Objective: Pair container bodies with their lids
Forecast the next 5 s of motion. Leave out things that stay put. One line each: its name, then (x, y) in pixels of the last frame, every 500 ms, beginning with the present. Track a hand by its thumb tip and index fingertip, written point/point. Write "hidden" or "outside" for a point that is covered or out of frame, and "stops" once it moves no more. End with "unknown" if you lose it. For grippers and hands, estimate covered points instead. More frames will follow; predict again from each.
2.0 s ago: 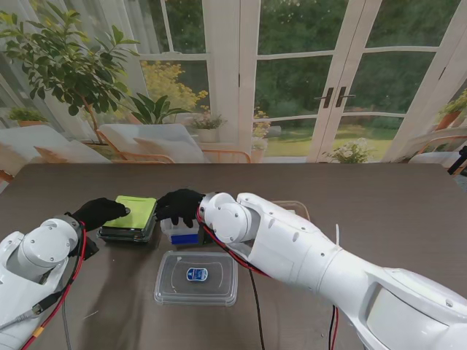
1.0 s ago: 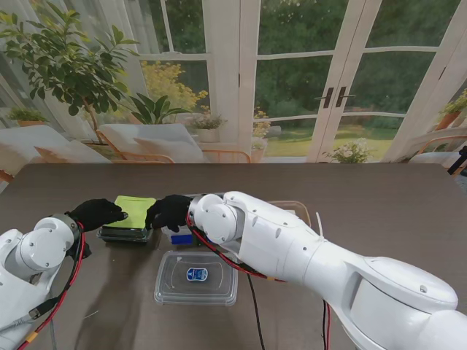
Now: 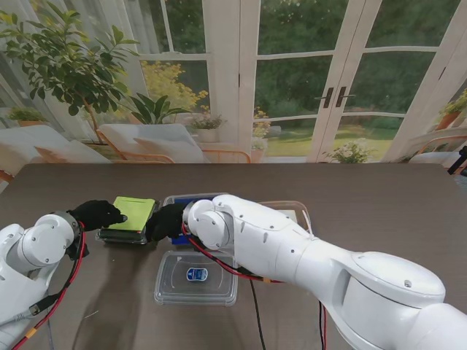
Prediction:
right robot hand: (152, 238)/(148, 237) (153, 240)/(147, 238) (153, 236)/(143, 233) (153, 234)/(139, 229) (150, 230)/(139, 225) (147, 232)/(139, 230) (146, 236)/(140, 233) (145, 228)/(137, 226) (144, 225)/(135, 223) (144, 228)/(136, 226) (145, 230)/(136, 228)

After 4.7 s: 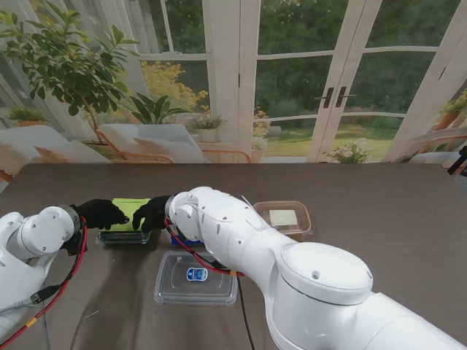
left robot hand: (128, 220)/(123, 215) (127, 222)/(122, 216) (126, 223)/(121, 217) (128, 222)/(123, 216) (131, 220)/(126, 215) (131, 219)/(126, 213) (136, 216)/(132, 209) (144, 215)/(142, 207) (149, 218)/(149, 210) (151, 223)/(152, 215) (153, 226)/(153, 218)
right robot hand: (144, 230)/(136, 227) (146, 231)/(137, 229) (147, 233)/(137, 230) (147, 233)/(137, 229) (146, 231)/(136, 228) (146, 225)/(136, 220) (146, 211)/(138, 204) (159, 197)/(153, 191) (189, 190)/(182, 183) (216, 191)/(209, 184) (232, 194)/(224, 187)

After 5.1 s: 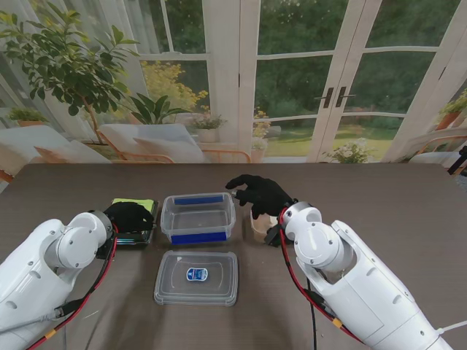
left robot hand: (154, 226)/(153, 218) (149, 224)/(150, 215) (155, 227)/(154, 217) (158, 233)/(156, 222) (158, 248)/(155, 239) (159, 259)/(153, 249) (150, 277)/(145, 273) (154, 280)/(148, 276) (156, 280)/(151, 276) (159, 280)/(153, 276) (160, 282)/(154, 277)
right robot hand: (233, 193)/(226, 187) (236, 192)/(228, 186) (238, 201)/(232, 195) (241, 210)/(235, 205) (244, 222)/(239, 217) (245, 233)/(241, 229) (250, 252)/(243, 251) (250, 264)/(246, 264) (245, 271)/(242, 269) (240, 276)/(239, 272) (238, 275)/(236, 271)

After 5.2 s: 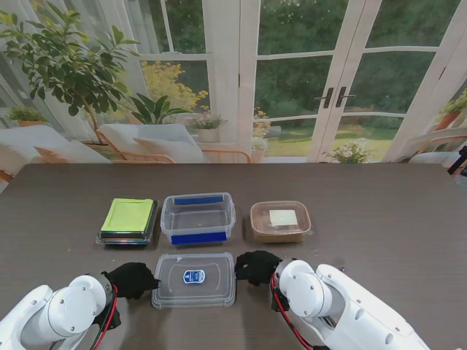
clear lid with blue label: (194, 280) (192, 281) (189, 279) (190, 267) (194, 253) (196, 239) (195, 225) (195, 214) (196, 209) stops
left robot hand: (159, 283)/(153, 278) (158, 282)/(151, 278) (155, 281)/(148, 277) (156, 273)/(149, 268) (159, 259)/(152, 255) (163, 244)/(155, 239) (163, 229)/(155, 225) (164, 217)/(156, 213) (165, 211)/(157, 207) stops
right robot hand: (237, 275)/(236, 271) (236, 277)/(235, 273) (232, 273)/(233, 269) (232, 261)/(234, 257) (232, 246)/(236, 242) (232, 229)/(236, 226) (231, 213)/(235, 213) (231, 201)/(234, 206) (232, 195)/(234, 201) stops

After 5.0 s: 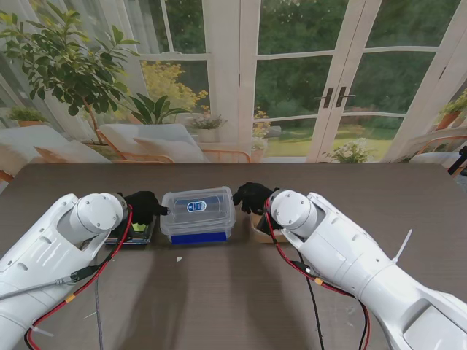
left robot hand: (169, 211)/(159, 206) (168, 211)/(159, 206) (169, 211)/(159, 206) (168, 210)/(159, 205) (167, 209)/(158, 204) (167, 212)/(158, 207) (168, 212)/(159, 206) (167, 213)/(158, 207) (166, 213)/(158, 208) (167, 208)/(159, 203) (169, 201)/(161, 196)
right robot hand: (233, 198)/(236, 203) (234, 200)/(236, 205) (235, 199)/(236, 204) (236, 199)/(236, 204) (236, 199)/(236, 205) (236, 199)/(236, 204) (235, 199)/(234, 204) (230, 201)/(227, 204) (225, 203)/(220, 204) (222, 201)/(217, 201) (220, 198)/(215, 198)

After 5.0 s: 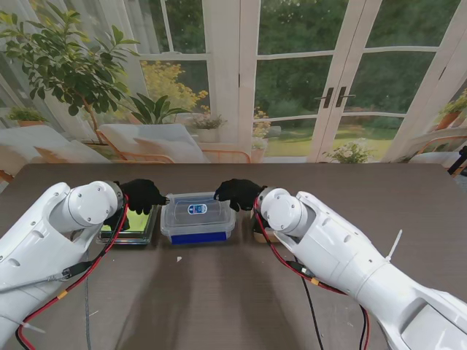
clear lid with blue label: (198, 213) (198, 213) (198, 213) (198, 213) (198, 213) (197, 216) (200, 219) (199, 222) (198, 225) (199, 228) (204, 229)
clear container with blue latches: (198, 218) (198, 218) (198, 218) (198, 218) (198, 219) (198, 221) (200, 224) (199, 227) (199, 230) (200, 233) (204, 234)
left robot hand: (169, 201)/(161, 196) (181, 189)/(174, 185) (187, 185)/(180, 181) (186, 193)/(180, 189) (187, 197)/(180, 193) (182, 205)/(176, 199) (181, 214)/(175, 208) (179, 223)/(173, 215) (178, 232)/(172, 224) (182, 239)/(174, 230) (188, 244)/(179, 233)
right robot hand: (220, 198)/(215, 198) (224, 205)/(219, 205) (224, 220)/(220, 223) (222, 231)/(217, 232) (220, 236)/(217, 238) (220, 237)/(216, 240) (222, 235)/(219, 239) (224, 235)/(221, 240) (224, 237)/(222, 241) (226, 238)/(224, 243) (231, 238)/(230, 243)

